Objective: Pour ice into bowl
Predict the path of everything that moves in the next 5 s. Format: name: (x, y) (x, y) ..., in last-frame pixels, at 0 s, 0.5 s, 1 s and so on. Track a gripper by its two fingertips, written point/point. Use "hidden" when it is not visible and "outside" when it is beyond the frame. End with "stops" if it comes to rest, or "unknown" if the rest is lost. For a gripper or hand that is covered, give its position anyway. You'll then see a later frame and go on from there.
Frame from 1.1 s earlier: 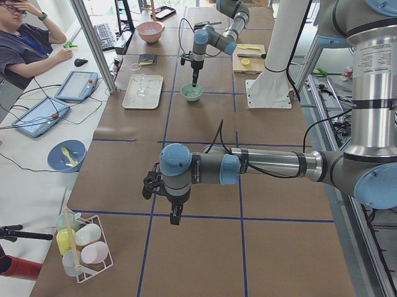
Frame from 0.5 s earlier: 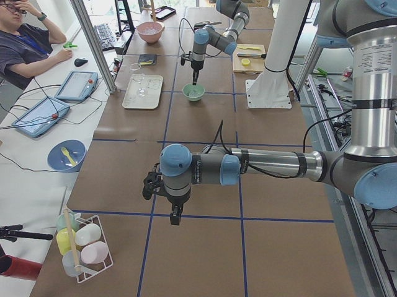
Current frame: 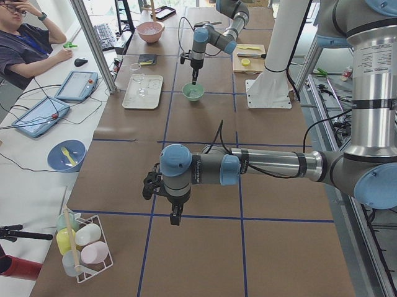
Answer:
green bowl: (193, 92) (189, 75) (190, 59) (194, 49) (197, 43) stops
robot's right gripper: (192, 83)/(192, 83) (189, 68)/(189, 68) (190, 51)/(190, 50) (194, 40)/(194, 39) (198, 36)/(198, 36) (199, 37)/(199, 37) (198, 39)/(198, 38) (197, 40)/(197, 39) (194, 36)/(194, 32) (193, 18)/(191, 13) (199, 0)/outside

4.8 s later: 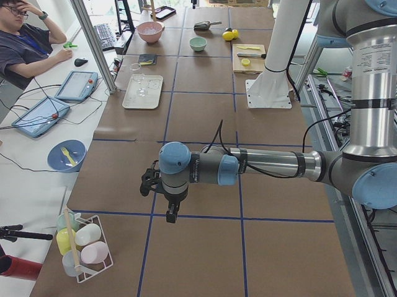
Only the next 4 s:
robot's left gripper: (174, 219)/(180, 196) (178, 222)/(183, 199) (181, 224)/(185, 201) (184, 226)/(188, 203) (187, 226)/(191, 203) (188, 226)/(192, 202) stops
robot's right gripper: (196, 5)/outside outside outside (204, 2)/outside (204, 6)/(203, 2) (205, 7)/(205, 1) stops

